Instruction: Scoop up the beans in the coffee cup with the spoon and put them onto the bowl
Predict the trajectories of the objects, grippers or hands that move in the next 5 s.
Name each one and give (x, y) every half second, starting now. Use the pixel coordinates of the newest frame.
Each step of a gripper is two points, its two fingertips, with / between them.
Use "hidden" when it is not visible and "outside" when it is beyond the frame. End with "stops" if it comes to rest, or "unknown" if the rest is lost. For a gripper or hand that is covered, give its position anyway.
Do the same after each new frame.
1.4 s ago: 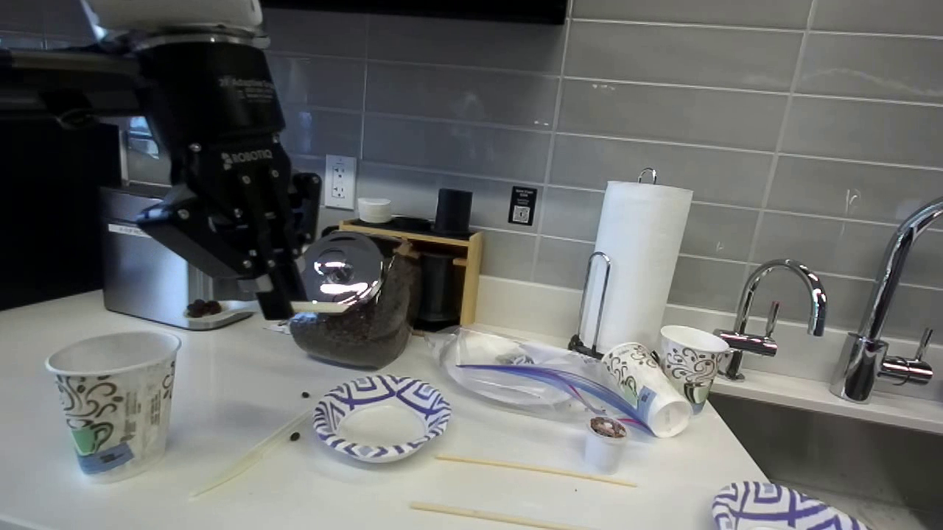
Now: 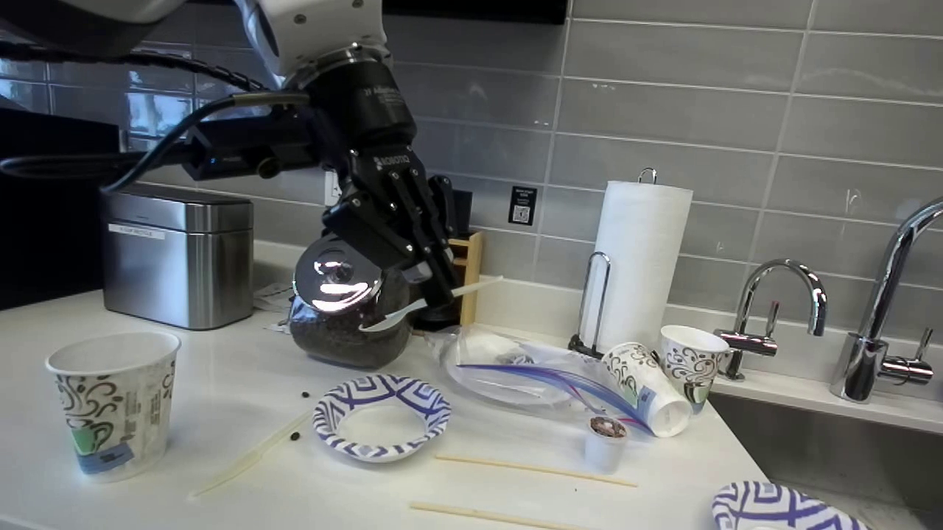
cream plastic spoon: (424, 303) (423, 289) (424, 275) (426, 258) (429, 242) (432, 226) (432, 208) (426, 162) (420, 204) (430, 237) (406, 294)
gripper: (448, 304)/(455, 299) (445, 284)/(452, 279) (445, 264)/(453, 259) (444, 243)/(452, 238) (443, 226)/(450, 221) (445, 208)/(451, 204) (443, 188)/(448, 184) (432, 140)/(436, 138) (428, 192)/(434, 188) (453, 224)/(459, 219) (434, 296)/(439, 289)

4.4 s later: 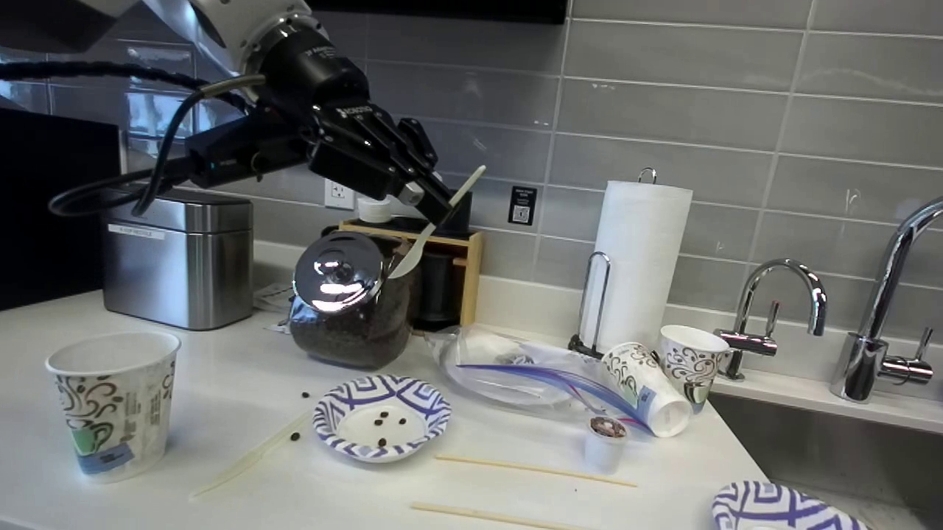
cream plastic spoon: (432, 227) (419, 279) (357, 353) (253, 373) (225, 426) (278, 452) (303, 480) (310, 503) (305, 515) stops
gripper: (450, 215)/(457, 211) (442, 280)/(447, 273) (378, 364)/(385, 354) (267, 396)/(278, 385) (262, 453)/(273, 441) (325, 464)/(332, 453) (336, 496)/(342, 484) (338, 522)/(350, 499) outside/(367, 464) (321, 462)/(348, 387) (303, 377)/(290, 315)

